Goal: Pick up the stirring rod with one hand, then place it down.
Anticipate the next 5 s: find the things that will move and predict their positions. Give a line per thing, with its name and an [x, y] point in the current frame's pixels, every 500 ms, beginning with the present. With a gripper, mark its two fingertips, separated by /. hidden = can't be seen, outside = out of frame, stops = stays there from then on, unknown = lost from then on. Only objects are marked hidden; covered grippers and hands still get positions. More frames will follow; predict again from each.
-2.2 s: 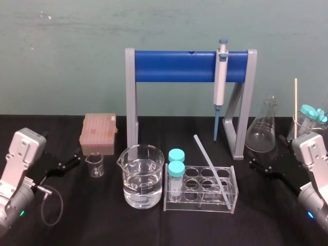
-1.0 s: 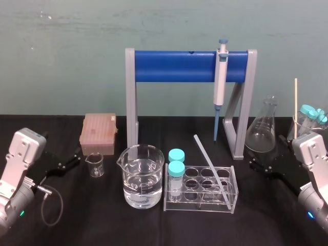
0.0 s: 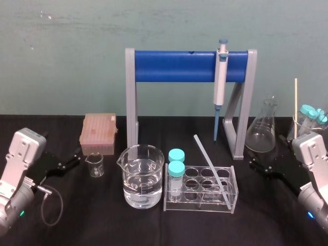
white translucent stirring rod: [213, 172] [213, 172] [213, 172] [213, 172] [213, 172] [213, 172] [213, 172] [213, 172] [213, 166] [213, 137] [215, 114]
robot's right gripper: [249, 154]/[277, 139] [241, 147]/[269, 131] [208, 149]/[232, 126] [189, 155]/[208, 133] [186, 161]/[204, 142] [187, 162]/[205, 144] [188, 159]/[203, 145] [193, 155]/[200, 149] [197, 154]/[199, 152] [199, 137]/[201, 135] [203, 86]/[205, 84]

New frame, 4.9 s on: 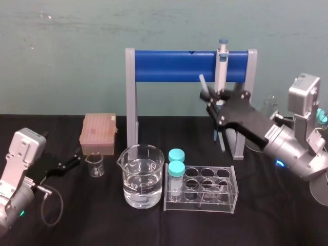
white translucent stirring rod: [213, 113] [222, 118] [229, 121] [229, 121] [229, 121] [229, 121] [229, 121] [229, 121] [229, 121] [229, 121] [225, 132]
robot's right gripper: [201, 90]/[203, 88] [219, 94]/[222, 92] [223, 100]/[225, 98] [223, 99]/[225, 98] [223, 99]/[225, 98] [223, 99]/[225, 98] [223, 99]/[225, 98] [223, 99]/[225, 98] [223, 99]/[225, 98] [223, 99]/[225, 98] [218, 111]/[220, 109]

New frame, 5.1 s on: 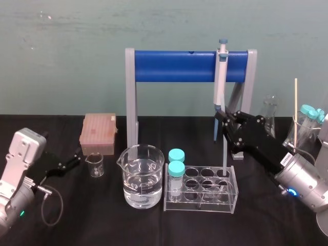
white translucent stirring rod: [224, 135] [222, 145] [220, 154] [217, 164] [217, 165] [213, 172] stops
robot's right gripper: [216, 114]/[218, 112] [212, 124]/[214, 122] [208, 136]/[210, 134] [206, 145]/[208, 143] [206, 145]/[208, 144] [201, 147]/[209, 139] [196, 152]/[214, 134] [221, 120]/[246, 104] [247, 147]/[273, 141] [247, 148]/[273, 142] unknown

